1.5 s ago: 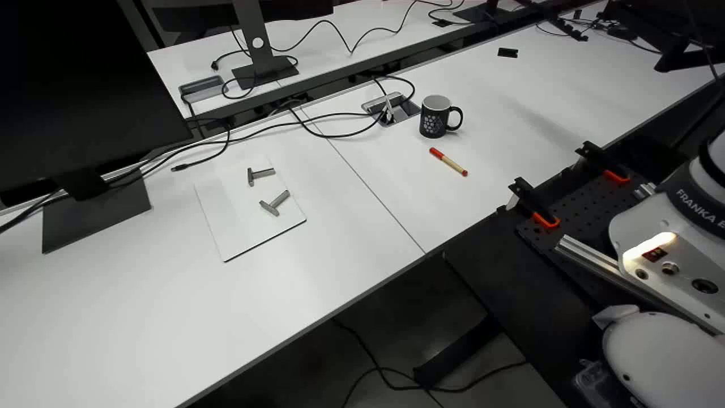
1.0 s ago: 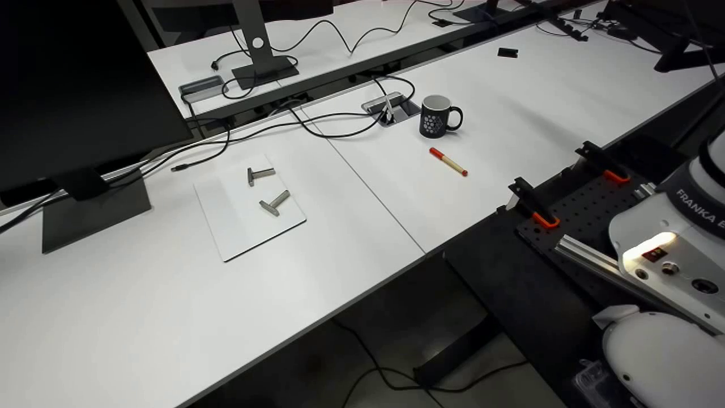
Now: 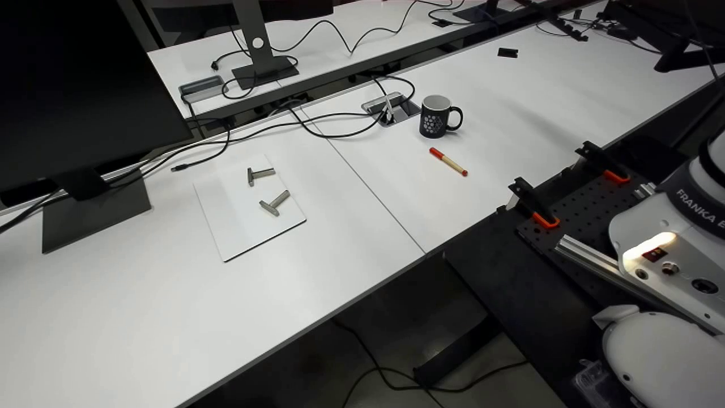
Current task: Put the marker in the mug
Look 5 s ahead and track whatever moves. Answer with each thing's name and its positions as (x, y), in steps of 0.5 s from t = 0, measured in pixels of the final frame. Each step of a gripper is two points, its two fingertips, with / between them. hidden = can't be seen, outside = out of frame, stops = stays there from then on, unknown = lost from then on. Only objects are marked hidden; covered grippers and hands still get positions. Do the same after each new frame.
gripper: outside outside outside outside outside outside outside outside outside (378, 1)/(347, 2) (375, 36)/(345, 35)

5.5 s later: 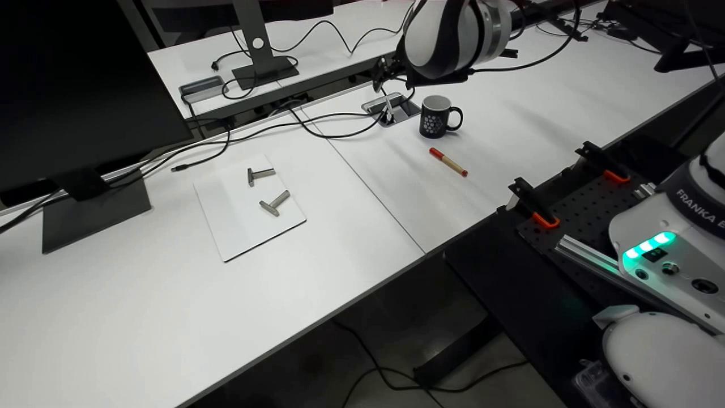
gripper: (406, 88)/(376, 90) (429, 119)/(400, 126) (464, 122)/(434, 132) (452, 127)/(423, 137) (450, 126)/(421, 136) (452, 136)/(426, 149) (459, 147)/(436, 162) (458, 150)/(437, 166) (456, 146)/(434, 161) (448, 144)/(427, 159) (448, 151)/(427, 165)

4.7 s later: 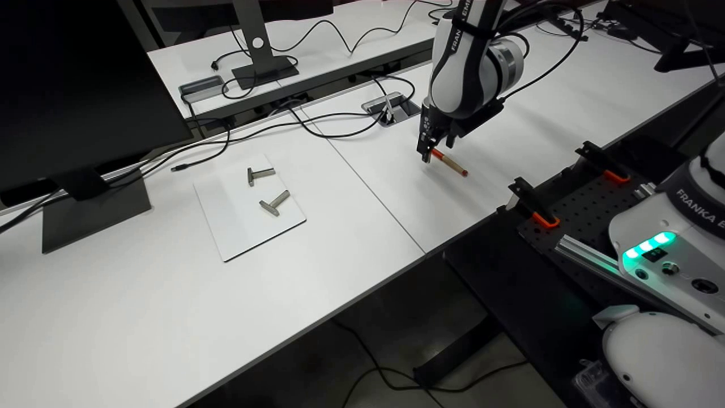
red and tan marker: (449, 162) (447, 162) (445, 163) (443, 161) (441, 152) (440, 139) (439, 123) (442, 109) (442, 109) (439, 106) hidden
gripper: (448, 147)/(427, 161) (446, 152)/(428, 165) (440, 156)/(432, 161) (438, 155)/(432, 159) (436, 143)/(429, 148) (433, 131)/(426, 136) (437, 111)/(429, 116) (442, 98)/(433, 103) (441, 97)/(432, 102) (440, 96)/(431, 101) (412, 54)/(403, 59)

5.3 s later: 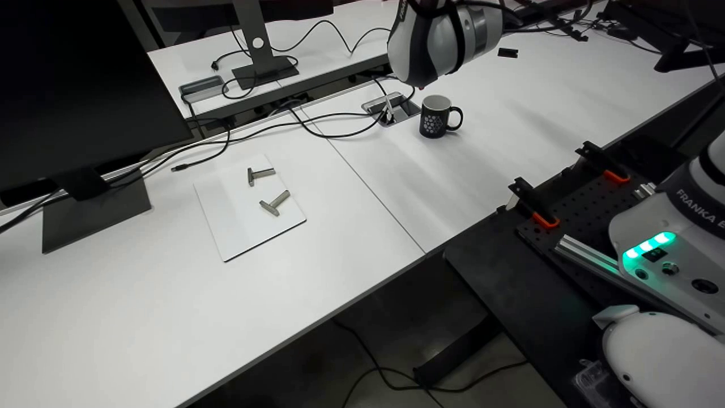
gripper: (410, 53)/(401, 57) (383, 31)/(373, 34) (357, 33)/(346, 34) (351, 24)/(340, 23) (361, 32)/(350, 32) (367, 37)/(356, 36) (403, 44)/(392, 42) (434, 46)/(424, 43) (454, 54)/(444, 51) (449, 58)/(439, 56) (446, 57)/(436, 55)

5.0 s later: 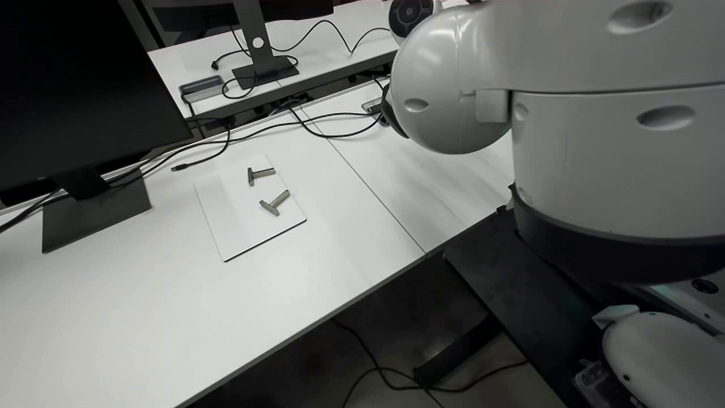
gripper: (446, 57)/(436, 55) (445, 57)/(435, 55) (446, 60)/(436, 57) (450, 65)/(440, 62) (451, 66)/(442, 63) (457, 68)/(441, 62) (463, 70)/(434, 59) (445, 71)/(416, 59) (433, 61)/(400, 55) (420, 60)/(385, 61) (376, 39)/(339, 43)

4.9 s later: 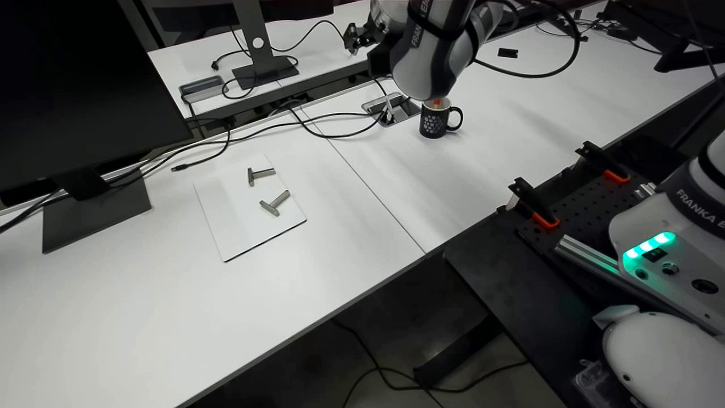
gripper: (389, 48)/(353, 51) (344, 8)/(305, 12) outside outside outside outside outside (456, 5)/outside (453, 16)/(418, 13) stops

